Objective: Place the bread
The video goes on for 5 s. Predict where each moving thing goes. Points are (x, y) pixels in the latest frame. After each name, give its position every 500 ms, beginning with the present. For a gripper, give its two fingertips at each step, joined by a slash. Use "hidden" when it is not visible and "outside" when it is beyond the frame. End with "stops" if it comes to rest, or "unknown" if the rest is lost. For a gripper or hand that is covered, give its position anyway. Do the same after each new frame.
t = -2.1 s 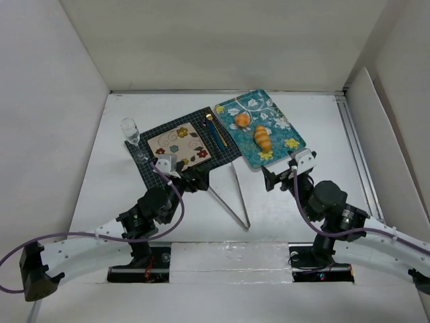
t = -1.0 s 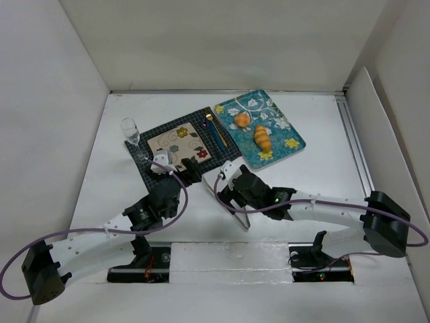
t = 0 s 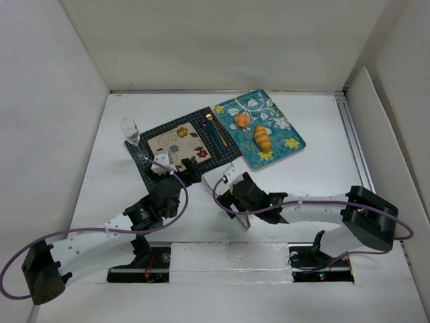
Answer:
metal tongs: (230, 198) (231, 197) (232, 197) (244, 188) (268, 163) (275, 153) (275, 150) (274, 151) (268, 149) (253, 141) (213, 143)
long striped bread roll: (263, 138) (263, 138) (263, 138) (263, 138) (263, 138) (263, 138) (263, 138) (263, 138) (255, 133) (237, 125) (197, 133)
robot's left gripper: (170, 165)/(193, 160) (170, 164)/(194, 160) (170, 164)/(193, 160) (170, 164)/(193, 159) (170, 164)/(193, 159) (170, 164)/(193, 159) (171, 164)/(194, 159) (171, 164)/(194, 159) (171, 164)/(194, 159) (156, 159)/(178, 150) (146, 162)/(167, 151)
robot's right gripper: (226, 203)/(243, 188) (227, 203)/(244, 189) (223, 201)/(238, 190) (231, 194)/(245, 182) (260, 161)/(277, 153) (270, 155)/(285, 148) (269, 152)/(284, 146) (268, 155)/(282, 148) (270, 155)/(278, 151) (248, 143)/(255, 137) (207, 146)/(213, 140)

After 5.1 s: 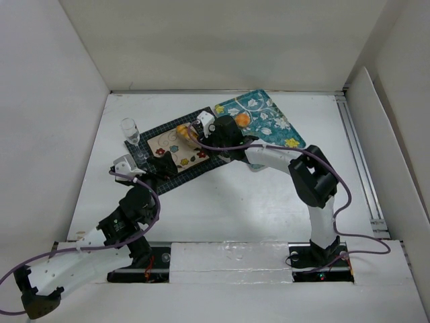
metal tongs: (204, 143) (200, 148) (213, 136) (238, 119) (253, 125) (254, 128) (254, 131) (255, 132) (244, 132) (203, 161) (198, 169)
round bread bun: (243, 120) (243, 120) hidden hidden (243, 120) (243, 120) (243, 120) (244, 119) (229, 117) (182, 147) (179, 155)
robot's right gripper: (202, 148)/(208, 142) (197, 154)/(205, 145) (196, 145)/(205, 135) (231, 125)/(243, 117) (248, 131)/(261, 125) (248, 136)/(260, 129) (251, 135)/(263, 129) (253, 138)/(261, 134) (241, 133)/(249, 128) (200, 167)/(207, 159) (195, 173)/(201, 166)

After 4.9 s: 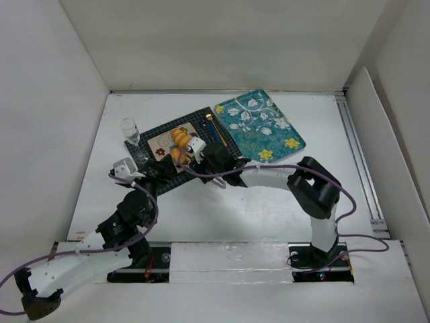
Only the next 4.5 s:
metal tongs: (198, 169) (196, 165) (200, 163) (220, 170) (252, 201) (253, 207) (244, 204) stops
robot's left gripper: (147, 164)/(168, 154) (147, 164)/(168, 154) (148, 164)/(169, 154) (148, 164)/(169, 154) (149, 164)/(170, 155) (149, 164)/(170, 155) (149, 164)/(170, 155) (150, 164)/(171, 155) (166, 158)/(189, 153) (178, 142)/(203, 143)
robot's right gripper: (196, 173)/(202, 166) (191, 173)/(200, 163) (189, 165)/(198, 155) (218, 171)/(229, 161) (248, 207)/(259, 199) (246, 211)/(259, 205) (236, 208)/(252, 200) (230, 204)/(250, 194) (244, 169)/(269, 158) (281, 148)/(311, 139)

